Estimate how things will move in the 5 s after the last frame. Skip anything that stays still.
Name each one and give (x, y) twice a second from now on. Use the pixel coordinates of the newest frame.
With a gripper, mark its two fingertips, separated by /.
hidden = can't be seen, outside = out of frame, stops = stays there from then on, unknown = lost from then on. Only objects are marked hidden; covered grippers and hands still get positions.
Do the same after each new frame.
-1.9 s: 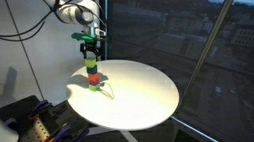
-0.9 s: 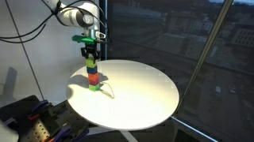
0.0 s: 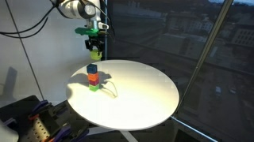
yellow-green cube: (96, 55) (103, 54) (107, 57) (110, 61) (113, 65) (114, 70) (115, 74) (115, 75) (116, 75) (116, 78) (116, 82)
gripper: (99, 57)/(93, 55) (106, 56)/(101, 55) (110, 58)/(105, 57) (113, 62)/(109, 61) (115, 67)/(110, 65) (116, 72)/(111, 70) (117, 77)/(112, 75) (117, 77)/(113, 74) (117, 77)/(112, 75) (117, 80)/(113, 78) (117, 83)/(113, 81)

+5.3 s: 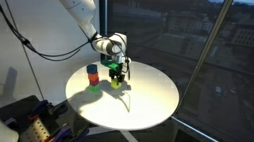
yellow-green cube: (116, 84) (116, 87) (116, 89) (116, 93) stops
gripper: (117, 86)/(113, 83) (118, 89)/(114, 87) (117, 91)/(113, 89) (119, 92)/(112, 87) (119, 91)/(112, 87) (120, 89)/(112, 84) (120, 83)/(112, 79) (118, 76)/(109, 72) (116, 71)/(107, 67) (114, 68)/(104, 65) (110, 67)/(101, 64)

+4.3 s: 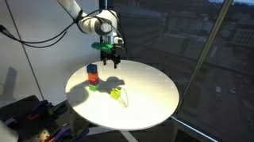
gripper: (115, 68)/(105, 65) (112, 67)/(102, 64) (107, 68)/(98, 65) (105, 69)/(96, 65) (105, 69)/(96, 65) (105, 68)/(95, 65) (103, 67)/(94, 64) (101, 66)/(92, 63) (99, 64)/(89, 62) (98, 65)/(88, 63) (97, 66)/(87, 64)

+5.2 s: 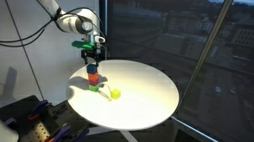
dark blue cube: (92, 69) (92, 69) (92, 69) (92, 69) (93, 69) (95, 67) (99, 67) (104, 67) (108, 70) (110, 73) (111, 76)
gripper: (97, 67)/(87, 64) (97, 68)/(87, 66) (96, 70)/(87, 68) (95, 71)/(89, 70) (95, 71)/(89, 70) (97, 68)/(92, 67) (100, 68)/(95, 67) (105, 70)/(101, 68) (110, 72)/(105, 70) (111, 75)/(107, 73) (113, 78)/(108, 76)

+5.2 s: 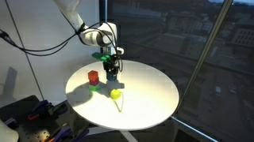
dark blue cube: (112, 77) (112, 77) (113, 77) (114, 77) (116, 79) (117, 81) (117, 83) (117, 85) (117, 86) stops
gripper: (113, 79)/(109, 76) (113, 79)/(108, 77) (113, 79)/(108, 77) (114, 79)/(110, 77) (117, 82)/(113, 79) (118, 84)/(113, 81) (118, 86)/(114, 83) (118, 87)/(114, 84) (118, 89)/(114, 86) stops

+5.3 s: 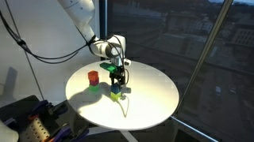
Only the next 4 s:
gripper: (120, 89)/(113, 84) (121, 85)/(114, 80) (119, 79)/(111, 75) (116, 75)/(108, 71) (114, 72)/(105, 68) (109, 70)/(100, 66) (107, 67)/(98, 63) (105, 66)/(96, 62) (104, 65)/(95, 62)

